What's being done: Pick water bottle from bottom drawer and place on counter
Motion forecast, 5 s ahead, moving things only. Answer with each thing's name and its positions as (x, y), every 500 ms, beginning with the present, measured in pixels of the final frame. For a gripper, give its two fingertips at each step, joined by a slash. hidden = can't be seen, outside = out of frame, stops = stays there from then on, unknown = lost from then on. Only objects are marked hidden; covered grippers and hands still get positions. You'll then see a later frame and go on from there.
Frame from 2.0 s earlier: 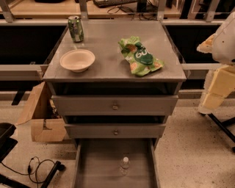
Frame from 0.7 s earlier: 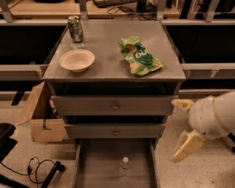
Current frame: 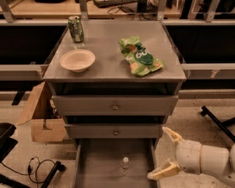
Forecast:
robot gripper: (163, 128)/(148, 176) (181, 126)/(159, 167) (182, 126)/(161, 165) (176, 129)/(156, 167) (164, 135)/(147, 172) (153, 142)/(138, 176) (142, 147)/(128, 180) (138, 150)/(122, 180) (134, 150)/(118, 179) (133, 151)/(117, 176) (132, 152)/(116, 174)

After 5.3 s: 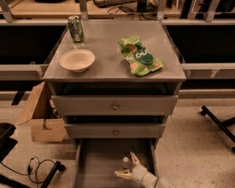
clear plastic water bottle: (125, 166) (125, 167) (124, 167) (124, 166) (135, 160) (146, 156) (146, 149) (149, 135) (151, 128) (159, 111) (164, 82)
robot gripper: (131, 152)/(115, 173) (126, 155)/(117, 167) (125, 156)/(119, 164) (124, 156)/(119, 164) (137, 149)/(130, 156) (149, 142)/(140, 148) (151, 134)/(139, 142) (156, 118)/(141, 128) (159, 110)/(142, 120) (169, 91)/(151, 102) (173, 61)/(154, 73)

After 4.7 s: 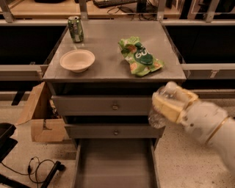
clear plastic water bottle: (162, 105) (172, 68) (195, 28) (189, 12) (182, 6) (170, 4) (152, 3) (131, 3) (121, 4) (113, 6) (109, 10)
robot gripper: (172, 84)/(154, 97) (178, 47)/(160, 58) (195, 3)/(179, 12) outside outside outside outside outside outside outside outside

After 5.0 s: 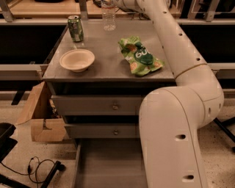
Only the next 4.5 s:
clear plastic water bottle: (109, 10) (108, 15) (107, 21) (107, 24) stops
robot gripper: outside (106, 1)/(98, 5) (105, 5)/(97, 9) (105, 9)/(97, 13) (105, 11)/(98, 14) (105, 11)/(98, 15) (105, 11)/(98, 15) (109, 10)/(94, 16) (112, 8)/(91, 14) (113, 6)/(89, 14)

